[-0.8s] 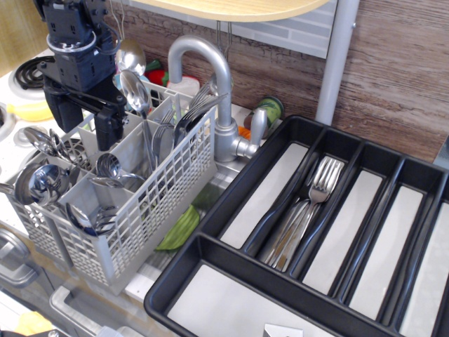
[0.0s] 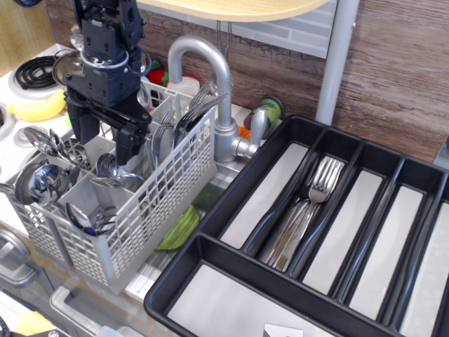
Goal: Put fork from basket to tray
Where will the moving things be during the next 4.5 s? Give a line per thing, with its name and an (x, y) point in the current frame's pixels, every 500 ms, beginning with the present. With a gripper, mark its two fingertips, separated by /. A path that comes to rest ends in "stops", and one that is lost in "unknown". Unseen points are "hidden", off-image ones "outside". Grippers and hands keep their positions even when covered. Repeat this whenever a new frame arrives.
silver fork: (68, 210) (68, 210) (68, 210) (63, 194) (58, 178) (90, 121) (141, 81) (197, 71) (248, 101) (268, 135)
black robot gripper: (86, 143)/(123, 163) (73, 143)/(109, 164) (74, 162)/(98, 176) (62, 145)/(79, 155) (51, 128)/(61, 134) (85, 66)/(94, 72) outside outside (238, 34)/(249, 41) (260, 76)/(271, 82)

